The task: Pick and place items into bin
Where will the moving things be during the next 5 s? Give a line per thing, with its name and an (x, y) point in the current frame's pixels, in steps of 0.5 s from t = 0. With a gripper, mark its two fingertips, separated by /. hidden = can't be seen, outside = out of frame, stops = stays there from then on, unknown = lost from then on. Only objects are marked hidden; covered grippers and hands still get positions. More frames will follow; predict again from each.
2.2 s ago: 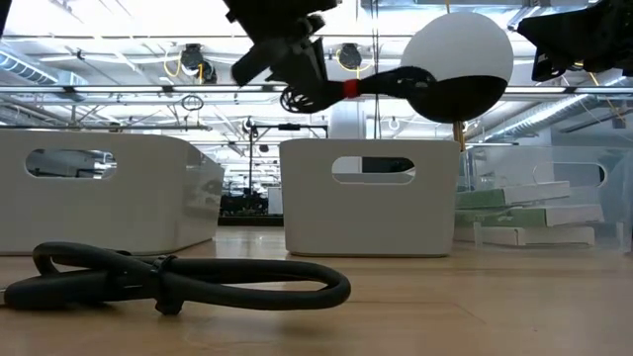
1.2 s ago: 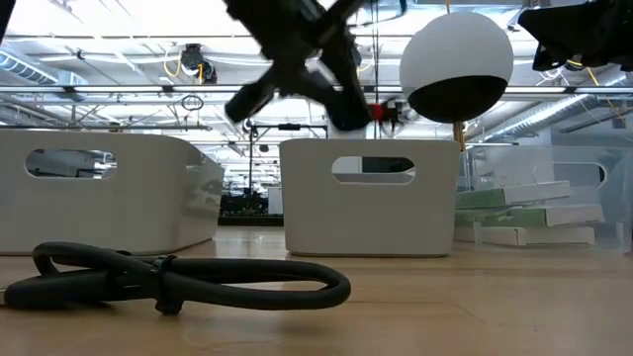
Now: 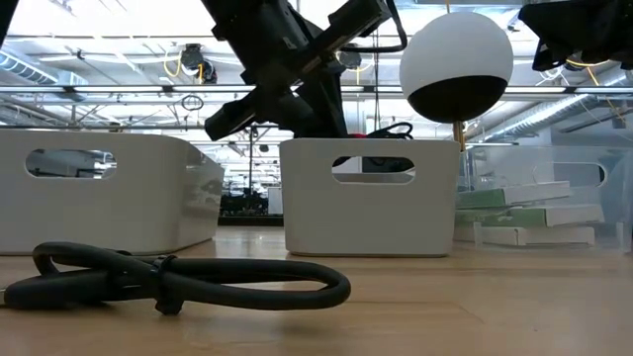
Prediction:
robot's left gripper: (345, 155)/(349, 153) (341, 158)/(353, 151) (347, 154)/(367, 141) (346, 2)/outside (249, 42)/(242, 5) (177, 166)/(143, 143) (210, 176)/(160, 156) (182, 283)/(97, 315) (168, 313)/(115, 341) (241, 109)/(238, 105) (402, 9)/(405, 6)

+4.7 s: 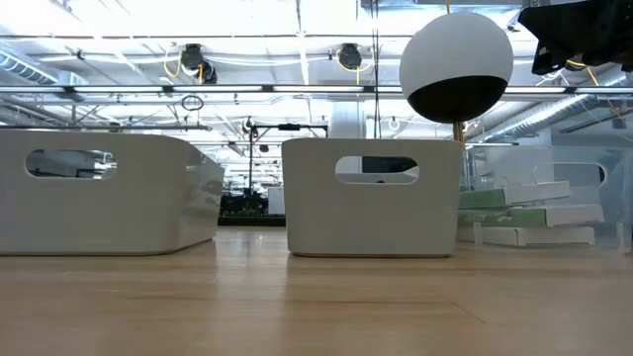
robot's left gripper: outside (410, 72)/(414, 68) (375, 142)/(380, 140) (357, 156)/(367, 151) (354, 153)/(369, 146) (314, 175)/(326, 173) (293, 73)/(298, 59) (79, 34)/(56, 9) outside outside outside

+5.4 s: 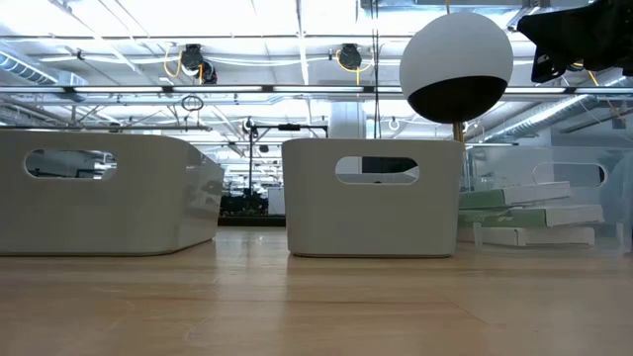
small black adapter: hidden hidden (4, 111) (78, 120) (152, 129) hidden hidden hidden hidden hidden hidden
robot's left gripper: outside outside outside (171, 85)/(155, 88) (170, 153)/(167, 159) (144, 198)/(145, 200) (138, 219)/(138, 223) (144, 212)/(146, 216) (157, 87)/(169, 61) outside outside

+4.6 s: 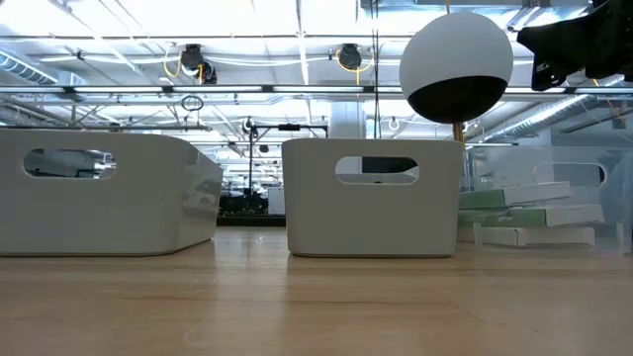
white wall charger: hidden hidden hidden hidden (91, 16) (154, 70) hidden hidden hidden hidden hidden
robot's left gripper: outside outside outside outside (17, 98)/(5, 65) (174, 79)/(187, 70) (167, 155)/(182, 152) (170, 181)/(185, 178) (174, 191)/(189, 187) (170, 192)/(192, 187) (241, 83)/(247, 61)

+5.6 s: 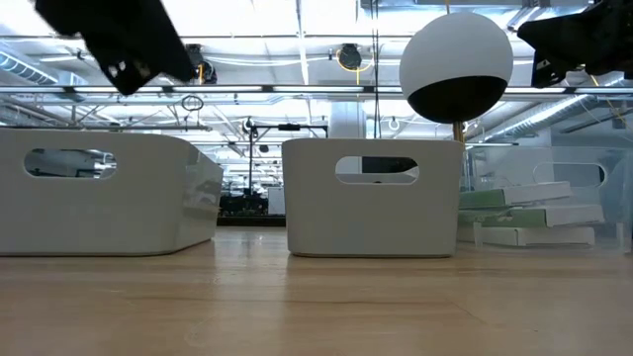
robot's left gripper: (197, 68)/(196, 67) (279, 42)/(279, 42) outside (185, 46)/(184, 45) (166, 47)/(166, 46) (159, 71)/(159, 71) (160, 78)/(160, 78) (159, 78)/(159, 78) (158, 100)/(157, 100) stops
robot's right gripper: (529, 29)/(529, 29) (531, 20)/(531, 20) (531, 13)/(531, 13) (520, 33)/(520, 33) (522, 35)/(522, 35) (512, 45)/(512, 45) (500, 55)/(500, 55) (500, 52)/(500, 52) (499, 61)/(499, 61) stops

